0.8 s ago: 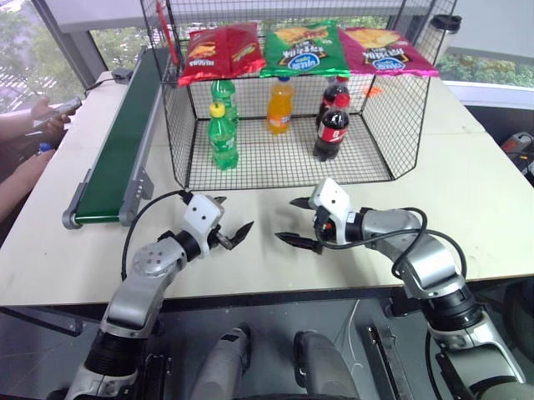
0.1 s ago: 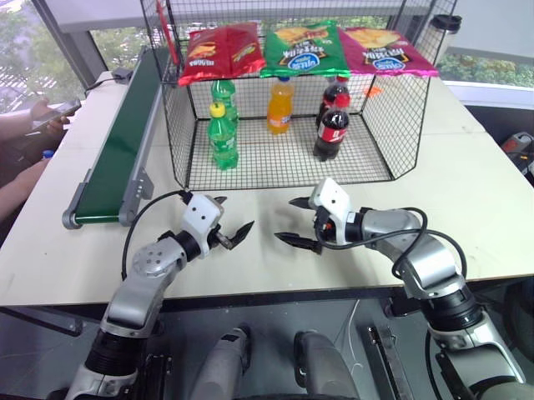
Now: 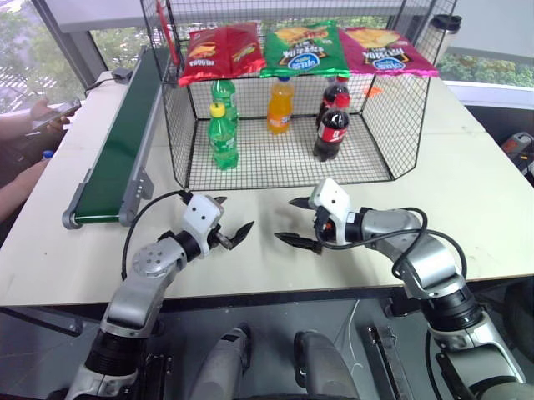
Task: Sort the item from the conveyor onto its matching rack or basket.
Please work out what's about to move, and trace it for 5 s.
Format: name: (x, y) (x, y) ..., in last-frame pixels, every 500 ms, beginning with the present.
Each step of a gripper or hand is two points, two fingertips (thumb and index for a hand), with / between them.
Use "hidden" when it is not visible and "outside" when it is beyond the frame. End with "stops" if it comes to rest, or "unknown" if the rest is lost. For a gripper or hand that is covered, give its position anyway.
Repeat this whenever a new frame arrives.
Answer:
orange soda bottle with blue cap: (53, 173) (45, 162) (98, 99) (139, 52) (128, 73) (117, 94) (106, 115) (86, 151) (146, 174) (227, 194) (264, 211)
left gripper: (228, 198)/(255, 220) (229, 194)/(256, 217) (229, 194)/(256, 217) (228, 194)/(255, 217) (171, 189)/(203, 203) (115, 184)/(152, 188) (72, 180)/(113, 177) (72, 174)/(115, 172) (141, 184)/(174, 192) (227, 198)/(248, 218) (262, 211)/(279, 237)
right gripper: (288, 202)/(274, 234) (288, 202)/(274, 234) (287, 202)/(273, 235) (287, 202)/(273, 235) (281, 198)/(267, 233) (275, 194)/(262, 230) (270, 191)/(258, 228) (270, 189)/(259, 227) (271, 187)/(259, 224) (273, 184)/(260, 221) (274, 180)/(260, 218)
hand on the left: (45, 162)/(53, 160) (50, 157)/(51, 148) (104, 92)/(103, 77) (148, 42)/(143, 23) outside outside outside outside outside outside outside

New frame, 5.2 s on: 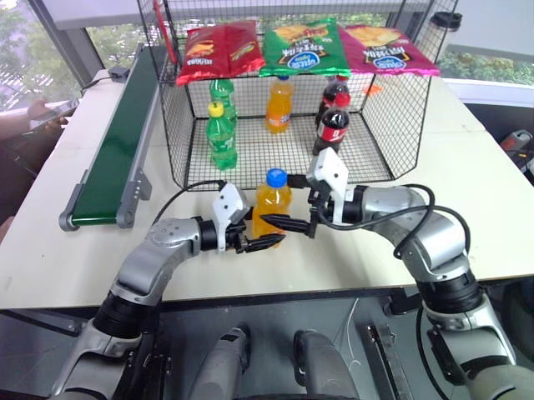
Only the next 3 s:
orange soda bottle with blue cap: (271, 209) (272, 208) (272, 189) (273, 143) stops
left gripper: (269, 210)/(286, 236) (270, 209)/(287, 234) (247, 203)/(267, 231) (193, 191)/(223, 206) (197, 190)/(230, 201) (202, 191)/(234, 202) (211, 199)/(242, 212)
right gripper: (274, 179)/(259, 217) (270, 186)/(258, 212) (273, 167)/(258, 189) (282, 125)/(258, 140) (290, 124)/(268, 137) (295, 113)/(267, 129) (299, 174)/(282, 201)

